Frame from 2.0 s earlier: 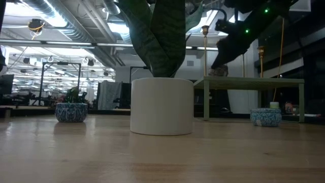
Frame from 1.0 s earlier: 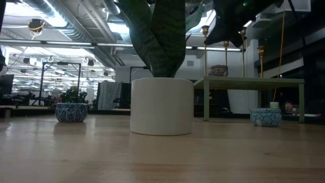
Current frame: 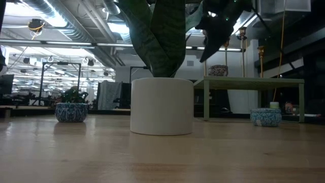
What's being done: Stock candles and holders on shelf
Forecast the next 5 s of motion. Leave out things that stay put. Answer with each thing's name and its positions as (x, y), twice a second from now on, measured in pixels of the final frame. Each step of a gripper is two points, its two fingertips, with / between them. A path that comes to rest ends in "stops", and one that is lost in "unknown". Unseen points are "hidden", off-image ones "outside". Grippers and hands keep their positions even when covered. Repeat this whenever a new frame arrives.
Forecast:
pink patterned candle tin: (218, 71) (229, 72) (239, 72) (249, 72) (255, 73) (257, 73) (259, 73) (265, 74) (270, 74) stops
robot's left gripper: (152, 27)/(158, 12) (152, 27)/(158, 12) (152, 27)/(158, 12) (149, 29)/(156, 14) (149, 29)/(155, 15) (149, 30)/(155, 17) (149, 30)/(155, 17) (149, 30)/(155, 17) (149, 30)/(155, 17) (149, 30)/(155, 17) (148, 29)/(149, 16)
robot's right gripper: (203, 60)/(201, 62) (210, 66)/(209, 68) (225, 73)/(222, 72) (237, 74)/(235, 74) (243, 64)/(241, 65) (243, 57)/(240, 58) (250, 69)/(247, 69) (259, 70)/(257, 71) (265, 69)/(263, 70) (252, 40)/(251, 44) (265, 11)/(263, 17)

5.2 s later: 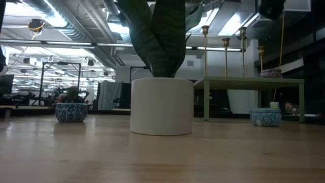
dark blue patterned candle tin: (72, 112) (72, 112) (72, 112) (72, 112) (66, 109) (60, 102) (82, 74) (110, 43) hidden hidden hidden
robot's left gripper: (139, 33)/(139, 21) (116, 39)/(109, 24) (93, 68)/(79, 56) (82, 93)/(67, 90) (76, 110)/(60, 109) (67, 113)/(56, 113) (86, 88)/(83, 86) (134, 20)/(137, 11) outside (156, 12)/(156, 2) (156, 11)/(157, 0)
robot's right gripper: (263, 1)/(260, 8) outside outside/(245, 7) outside/(237, 20) (243, 1)/(235, 22) outside/(230, 19) (235, 3)/(229, 21) outside/(201, 7) outside/(173, 1) (165, 4)/outside (157, 6)/outside

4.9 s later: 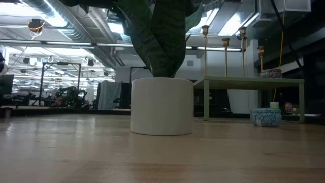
robot's left gripper: (156, 12)/(157, 1) (156, 10)/outside (156, 10)/outside (156, 9)/outside (156, 6)/outside (156, 2)/outside (156, 3)/outside (155, 4)/outside (156, 3)/outside (155, 5)/outside (153, 5)/outside
robot's right gripper: (157, 6)/outside (157, 4)/outside outside (160, 3)/outside (160, 10)/outside (159, 5)/outside (157, 1)/outside outside (156, 1)/outside outside outside

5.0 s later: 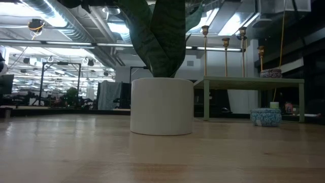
dark blue patterned candle tin: hidden (214, 22) (215, 41) (219, 57) (221, 68) (220, 70) stops
robot's left gripper: (153, 5)/outside (153, 9)/outside (153, 11)/outside (153, 11)/outside (153, 11)/outside (153, 11)/outside (153, 11)/outside (153, 12)/outside (153, 14)/outside stops
robot's right gripper: outside (215, 25)/(215, 20) (215, 44)/(216, 38) (220, 63)/(220, 56) (220, 73)/(221, 64) (216, 75)/(218, 67) (213, 70)/(216, 63) (206, 51)/(210, 52) (205, 44)/(207, 50) (207, 60)/(207, 64) (222, 72)/(223, 74)

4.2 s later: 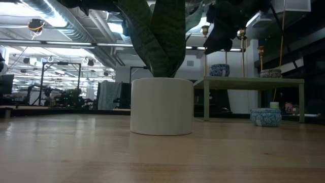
dark blue patterned candle tin: (219, 71) (220, 71) (221, 71) (224, 72) (236, 72) (246, 72) (246, 72) (246, 72) (248, 72) (250, 73) (250, 73)
robot's right gripper: (204, 47)/(205, 54) (212, 64)/(212, 68) (227, 73)/(228, 75) (204, 61)/(205, 63) (213, 72)/(214, 72) (225, 77)/(225, 77) (230, 60)/(231, 60) (231, 58)/(230, 59) (241, 70)/(239, 69) (244, 69)/(243, 68) (228, 40)/(229, 42)

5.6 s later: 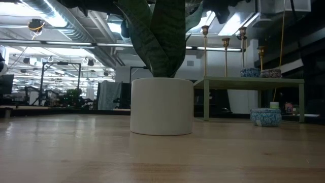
robot's left gripper: (152, 19)/(155, 5) (154, 17)/(155, 9) (153, 11)/(153, 11) (130, 1)/(130, 1) (72, 7)/(71, 6) outside outside outside outside outside outside
robot's right gripper: (199, 0)/(198, 8) outside outside outside outside outside outside outside outside outside outside

